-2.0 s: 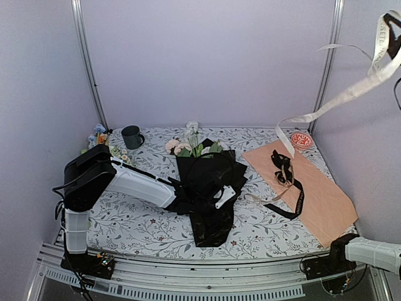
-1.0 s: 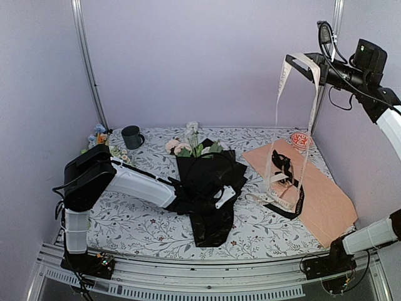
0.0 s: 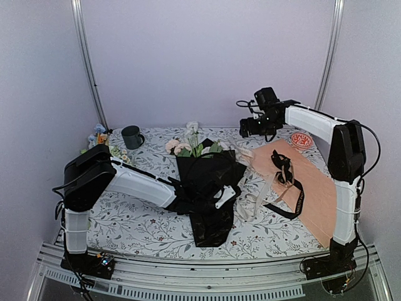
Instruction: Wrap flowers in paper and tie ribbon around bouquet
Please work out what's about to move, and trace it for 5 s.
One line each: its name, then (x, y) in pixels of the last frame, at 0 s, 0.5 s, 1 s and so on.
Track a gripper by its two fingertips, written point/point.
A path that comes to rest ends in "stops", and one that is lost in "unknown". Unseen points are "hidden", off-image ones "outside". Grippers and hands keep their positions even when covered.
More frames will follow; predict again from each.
cream printed ribbon: (249, 182) (248, 183) (248, 183) (248, 183) (248, 183) (247, 183) (246, 187) (243, 189) (242, 193) stops
black printed ribbon: (289, 186) (289, 186) (295, 184) (298, 183) stops
tan ribbon: (277, 190) (277, 190) (282, 192) (285, 193) stops
robot's right gripper: (241, 132)/(261, 131) (273, 169)/(280, 169) (292, 179)/(296, 180) (333, 162)/(338, 166) (253, 182)/(260, 182) (243, 213)/(249, 213) (239, 226)/(243, 228) (237, 192)/(244, 197) (228, 186)/(232, 189) (222, 191)/(229, 196) (222, 196)/(229, 201)

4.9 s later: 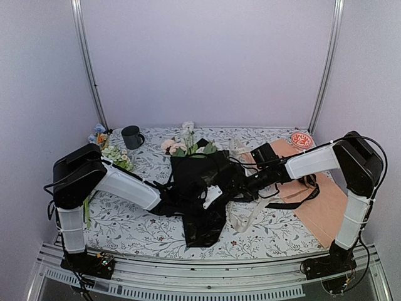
cream printed ribbon: (242, 194) (242, 194) (241, 194) (241, 194) (241, 194) (241, 194) (242, 194) (242, 194) (233, 204) (213, 216) (191, 215)
robot's left gripper: (211, 208)/(219, 221) (210, 208)/(218, 220) (208, 208)/(217, 220) (208, 208)/(217, 220) (208, 208)/(217, 220) (202, 207)/(211, 219) (235, 205)/(241, 225) (243, 217)/(247, 234) (223, 244)/(223, 244) (181, 267)/(181, 267) (144, 201)/(144, 201)
robot's right gripper: (222, 193)/(230, 199) (215, 196)/(223, 202) (223, 178)/(235, 186) (224, 174)/(238, 182) (211, 182)/(223, 189) (213, 187)/(213, 187) (213, 186)/(213, 186) (213, 186)/(213, 186) (213, 183)/(213, 184) (212, 174)/(213, 174) (218, 175)/(218, 175)

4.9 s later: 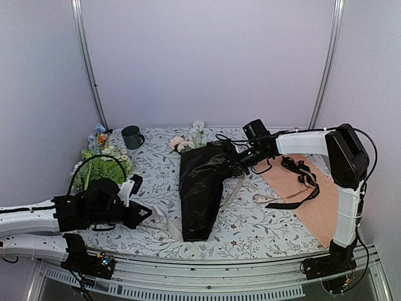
cream printed ribbon: (194, 219) (183, 203) (177, 191) (180, 188) (185, 187) (188, 188) (188, 188) (189, 188) (204, 182) (203, 185) (202, 188)
robot's left gripper: (151, 213)/(151, 213) (145, 149)/(145, 149) (172, 155)/(172, 155) (189, 152)/(189, 152) (198, 181)/(198, 181) stops
robot's right gripper: (217, 174)/(218, 174) (219, 181)/(219, 181) (216, 184)/(216, 184) (213, 181)/(214, 182) (211, 178)/(217, 182) (237, 157)/(248, 161) (235, 182)/(246, 180) (241, 181)/(242, 181) (250, 152)/(250, 152) (209, 104)/(209, 104) (198, 150)/(198, 150)

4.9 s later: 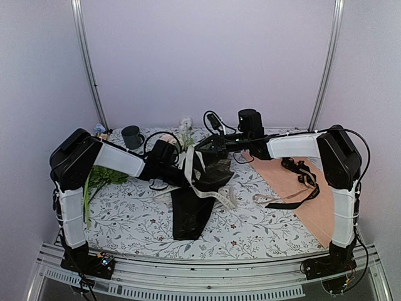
cream printed ribbon: (202, 188) (201, 189) (201, 187) (206, 189) (208, 193) (210, 193) (211, 191) (210, 187) (206, 188) (206, 194) (205, 196)
robot's left gripper: (197, 182)/(197, 182) (197, 171)/(197, 171) (208, 168)/(208, 168) (213, 172)/(216, 176) (200, 176)/(202, 190) (196, 187)/(195, 200) (197, 184)/(197, 184) (197, 169)/(197, 169) (194, 167)/(194, 167) (194, 187)/(194, 187) (193, 192)/(193, 192)
robot's right gripper: (196, 148)/(196, 148) (206, 165)/(206, 165) (205, 171)/(205, 171) (205, 173)/(205, 174) (206, 174)/(206, 174) (206, 174)/(206, 175) (207, 175)/(207, 176) (207, 178)/(209, 180) (207, 179)/(209, 180) (206, 176)/(208, 177) (211, 171)/(214, 173)

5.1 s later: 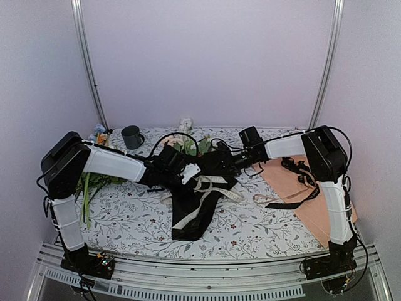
robot's right gripper: (212, 172)/(215, 174) (216, 179)/(219, 180) (215, 185)/(218, 184) (221, 161)/(224, 161) (201, 186)/(206, 187) (198, 201)/(205, 203) (199, 204)/(206, 207) (203, 204)/(203, 204) (196, 199)/(202, 200) (201, 201)/(201, 201) (204, 202)/(205, 202)

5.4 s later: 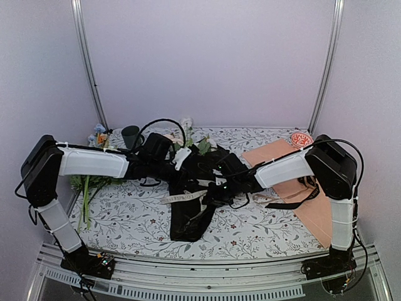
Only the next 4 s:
cream printed ribbon: (198, 197) (198, 195) (197, 194) (192, 193) (190, 188) (193, 183) (198, 184) (202, 188) (206, 191)
flower bouquet in black paper: (195, 180) (196, 180) (197, 180) (197, 180) (197, 180) (197, 180) (199, 179) (201, 177) (204, 176)
robot's left gripper: (191, 178)/(197, 183) (184, 179)/(192, 186) (181, 181)/(181, 181) (152, 180)/(152, 180) (150, 179)/(150, 179) (149, 179)/(149, 179) (112, 188)/(112, 188) (98, 187)/(98, 187) (94, 187)/(94, 187)
robot's right gripper: (204, 202)/(204, 202) (204, 202)/(204, 203) (207, 201)/(207, 201) (207, 200)/(207, 200) (207, 187)/(207, 187) (213, 166)/(213, 166) (308, 183)/(308, 184) (322, 176)/(322, 177) (325, 180)/(325, 180)

